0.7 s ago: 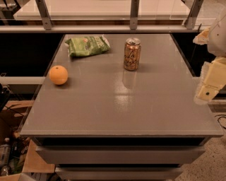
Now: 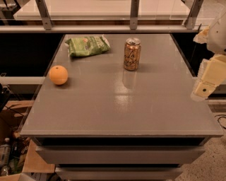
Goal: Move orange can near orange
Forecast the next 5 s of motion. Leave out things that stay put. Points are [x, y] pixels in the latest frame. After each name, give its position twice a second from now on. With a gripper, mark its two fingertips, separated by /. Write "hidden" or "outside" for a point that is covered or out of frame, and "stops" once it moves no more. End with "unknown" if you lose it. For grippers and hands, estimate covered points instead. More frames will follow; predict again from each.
orange soda can: [132, 54] [132, 54] [132, 54] [132, 54] [132, 54] [132, 54] [132, 54] [131, 55] [130, 55] [131, 49] [116, 49]
robot gripper: [196, 98]/[195, 85] [179, 84]/[180, 73] [165, 72]/[167, 61] [153, 62]/[155, 51] [142, 59]/[145, 46] [132, 58]/[135, 45] [126, 57]/[129, 44] [123, 54]/[125, 43] [122, 53]/[125, 43] [123, 47]/[125, 36] [108, 48]/[108, 36]

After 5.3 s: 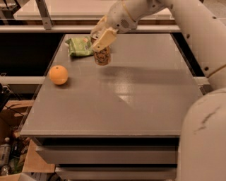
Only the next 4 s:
orange soda can: [101, 48] [82, 53] [74, 61] [73, 67] [73, 69] [72, 70] [69, 70] [66, 70] [64, 69]
orange fruit: [58, 75] [58, 75] [53, 75] [47, 76] stops
robot gripper: [94, 48]/[92, 35] [76, 55]/[71, 41] [69, 62]/[63, 47] [69, 68]/[62, 52] [70, 70]/[62, 55] [68, 71]/[61, 55] [65, 71]/[57, 56] [61, 71]/[53, 56] [59, 70]/[52, 55]

